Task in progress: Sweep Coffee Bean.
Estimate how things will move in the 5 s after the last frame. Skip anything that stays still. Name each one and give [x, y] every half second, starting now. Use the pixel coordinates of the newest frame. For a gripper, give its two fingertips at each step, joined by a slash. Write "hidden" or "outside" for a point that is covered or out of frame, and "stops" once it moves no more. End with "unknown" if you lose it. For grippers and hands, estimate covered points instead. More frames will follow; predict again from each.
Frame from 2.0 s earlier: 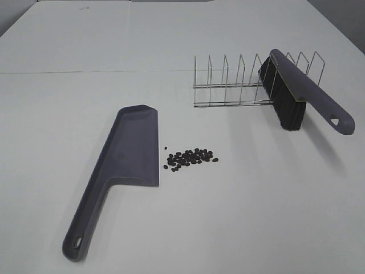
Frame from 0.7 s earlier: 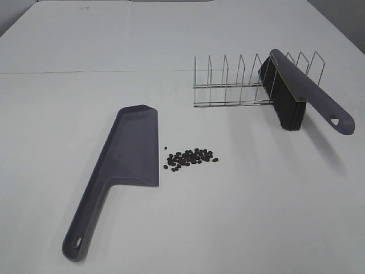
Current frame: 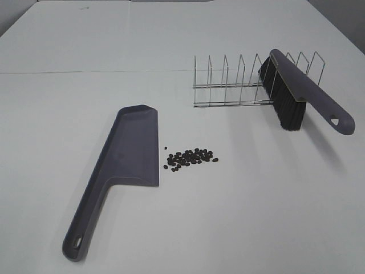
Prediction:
left gripper: outside outside outside outside outside outside outside [13, 175]/[64, 185] [53, 188]/[112, 198] [67, 191]/[110, 198] [80, 194]/[109, 199]

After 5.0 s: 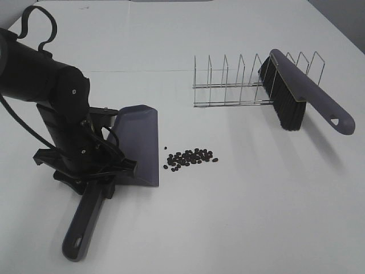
dark gray dustpan: [119, 170] [118, 169] [116, 169] [112, 170] [112, 170] [110, 172] [109, 173] [108, 171] [105, 162] [102, 166] [100, 166]
left gripper: [80, 194]/[109, 199] [83, 193]/[107, 198] [81, 193]/[104, 199] [76, 193]/[99, 199] [76, 194]/[98, 200] [74, 195]/[97, 201] [72, 197]/[94, 203] [70, 194]/[93, 200] [67, 186]/[91, 191] [63, 188]/[87, 194] [60, 187]/[85, 193]
right gripper: outside outside outside outside outside [329, 55]/[359, 56] [284, 78]/[335, 78] [277, 81]/[325, 81] [278, 84]/[324, 85] [282, 94]/[323, 95] [287, 98]/[319, 97]

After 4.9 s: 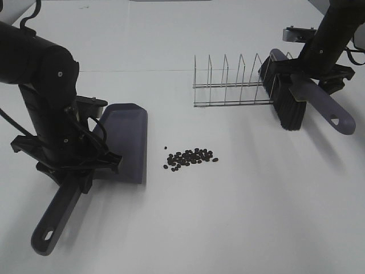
dark gray dustpan: [100, 166] [99, 166] [99, 166] [96, 164] [100, 174] [103, 181] stops
gray hand brush with black bristles: [299, 92] [298, 92] [301, 91] [322, 83] [340, 99] [326, 120] [273, 137] [212, 145] [163, 149] [145, 144] [168, 119]
pile of dark coffee beans: [189, 158] [189, 158] [189, 158] [189, 158] [189, 158] [189, 158] [189, 158] [174, 159] [141, 157] hidden hidden
left gripper: [60, 187]/[85, 193] [60, 186]/[84, 193] [59, 186]/[84, 193] [55, 186]/[81, 192] [59, 195]/[85, 202] [64, 203]/[88, 210] stops
right gripper: [286, 97]/[321, 96] [290, 100]/[315, 97] [293, 100]/[316, 97] [314, 94]/[343, 90] [334, 115]/[359, 110] [319, 135]/[342, 130] [262, 148]/[285, 142] [200, 154]/[223, 150] [154, 151]/[178, 150] [135, 143]/[161, 144] [158, 124]/[185, 122]

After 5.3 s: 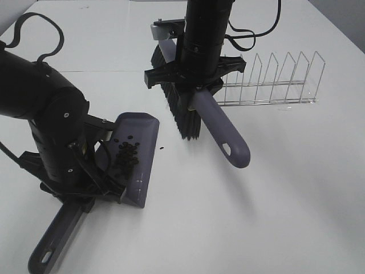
dark gray dustpan: [104, 182] [105, 183] [106, 183] [111, 181] [111, 178] [105, 175] [105, 175] [105, 175] [104, 176] [103, 178] [102, 180]
gray hand brush with black bristles: [193, 102] [234, 104] [256, 122] [222, 140] [174, 137] [150, 107] [186, 80] [247, 77] [284, 105] [311, 124] [300, 103]
pile of dark coffee beans: [126, 157] [126, 157] [126, 157] [132, 156] [130, 152] [117, 148] [118, 148] [118, 148] [117, 149] [116, 150] [115, 152]
left gripper: [64, 204]/[88, 212] [65, 206]/[89, 214] [67, 207]/[91, 214] [72, 204]/[96, 212] [73, 200]/[96, 207] [66, 196]/[90, 203] [66, 196]/[90, 203] [66, 196]/[89, 204] [65, 198]/[88, 206] [64, 200]/[87, 208] [62, 202]/[86, 210]
right gripper: [184, 110]/[210, 105] [222, 113]/[250, 108] [242, 132]/[268, 126] [210, 149]/[234, 143] [164, 145]/[187, 140] [141, 116]/[167, 114] [177, 93]/[203, 88] [236, 88]/[263, 83] [274, 117]/[301, 113] [302, 136]/[329, 132] [291, 113]/[316, 110]

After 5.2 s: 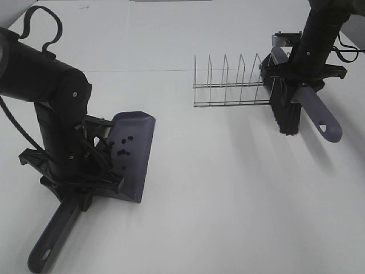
dark gray dustpan: [102, 180] [102, 183] [102, 183] [110, 175] [129, 150] [133, 149] stops
pile of dark coffee beans: [115, 153] [114, 155] [114, 155] [120, 149] [134, 130] [135, 133] [135, 139] stops
left gripper: [61, 203]/[85, 211] [61, 207]/[85, 214] [61, 207]/[85, 215] [71, 198]/[94, 205] [94, 172]/[116, 178] [98, 171]/[125, 177] [89, 163]/[122, 169] [63, 136]/[98, 139] outside outside outside
right gripper: [287, 104]/[310, 102] [285, 102]/[309, 99] [277, 90]/[312, 90] [283, 60]/[317, 65] [309, 57]/[350, 63] outside outside outside outside outside outside

